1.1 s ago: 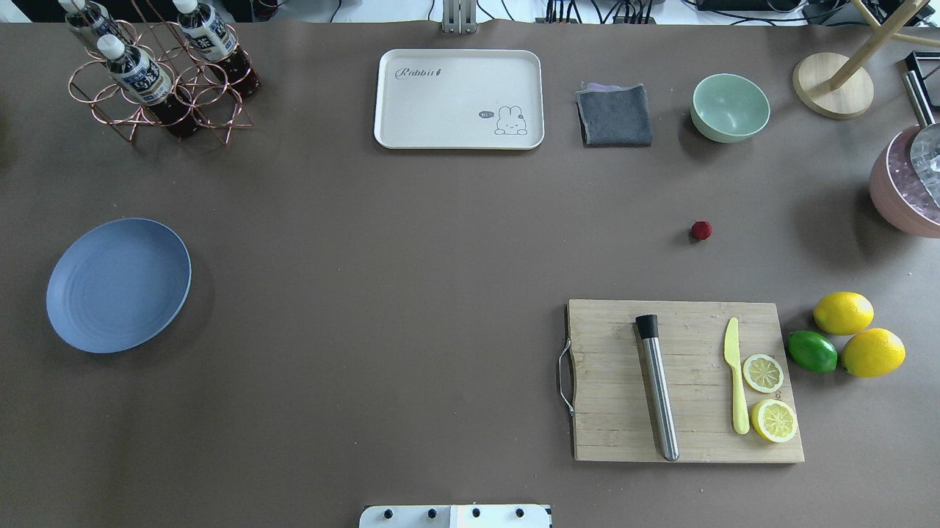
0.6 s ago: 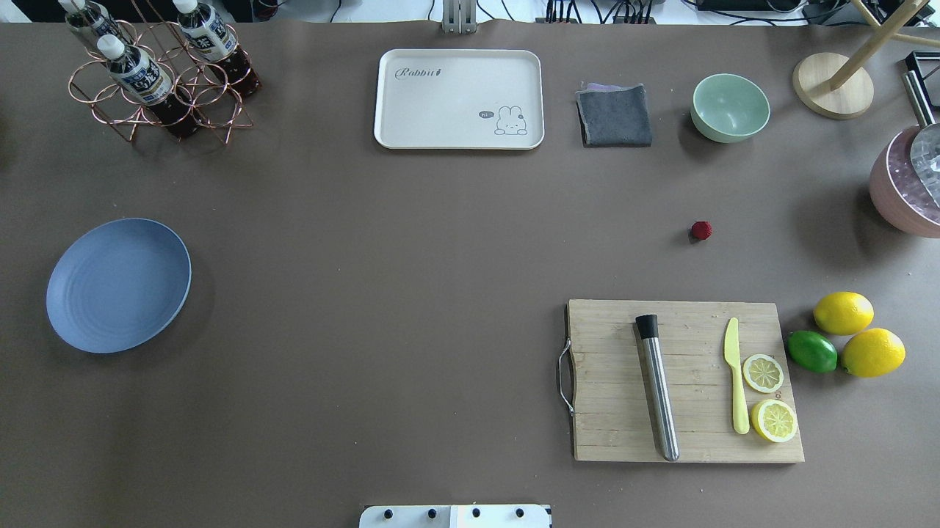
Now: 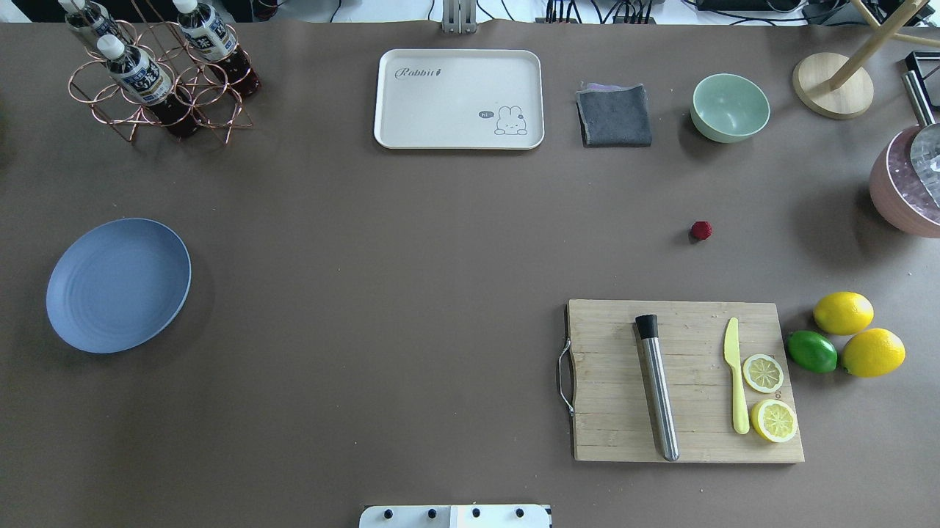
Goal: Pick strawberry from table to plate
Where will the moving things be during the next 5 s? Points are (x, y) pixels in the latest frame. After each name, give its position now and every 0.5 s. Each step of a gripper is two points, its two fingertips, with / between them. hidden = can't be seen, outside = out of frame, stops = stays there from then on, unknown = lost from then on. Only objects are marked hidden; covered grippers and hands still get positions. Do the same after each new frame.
blue round plate: (119, 285) (119, 285) (119, 285) (119, 285) (119, 285) (123, 285) (191, 254) (300, 246) (377, 274) (413, 291) (425, 299)
robot's left gripper: outside outside (8, 263)/(56, 267) (27, 274)/(68, 277) (46, 279)/(71, 281) (66, 277)/(68, 277) (118, 256)/(120, 255) (231, 260)/(233, 259) (315, 291)/(317, 290) (349, 312)/(350, 311) (357, 318)/(359, 317)
robot's right gripper: outside (926, 209)/outside (889, 211)/(939, 198) (878, 214)/(928, 201) (875, 217)/(924, 204) (864, 211)/(913, 197) (792, 209)/(839, 199) (713, 224)/(762, 216) (684, 236)/(730, 226) (675, 238)/(717, 228) (676, 237)/(713, 229)

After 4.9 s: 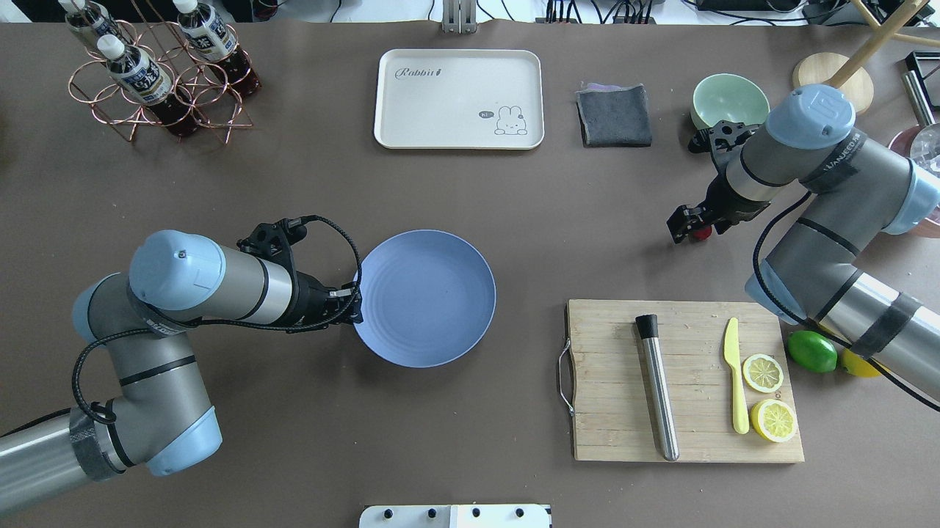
small red strawberry: (701, 230) (691, 228) (647, 211) (553, 234) (508, 257) hidden hidden (416, 308) stops
robot's left gripper: (356, 317)/(358, 316) (358, 319)/(362, 318) (330, 317)/(371, 298) (249, 270)/(295, 254) (162, 248)/(211, 243) (148, 250)/(197, 247) (144, 252)/(193, 249) (124, 237)/(174, 236) outside/(42, 211) outside outside
robot's right gripper: (675, 237)/(714, 229) (682, 233)/(698, 229) (635, 213)/(652, 210) (536, 238)/(554, 238) (451, 296)/(470, 296) (422, 317)/(441, 318) (411, 310)/(437, 312) (446, 261)/(501, 267) (626, 183)/(683, 179) (852, 169)/(904, 155) outside

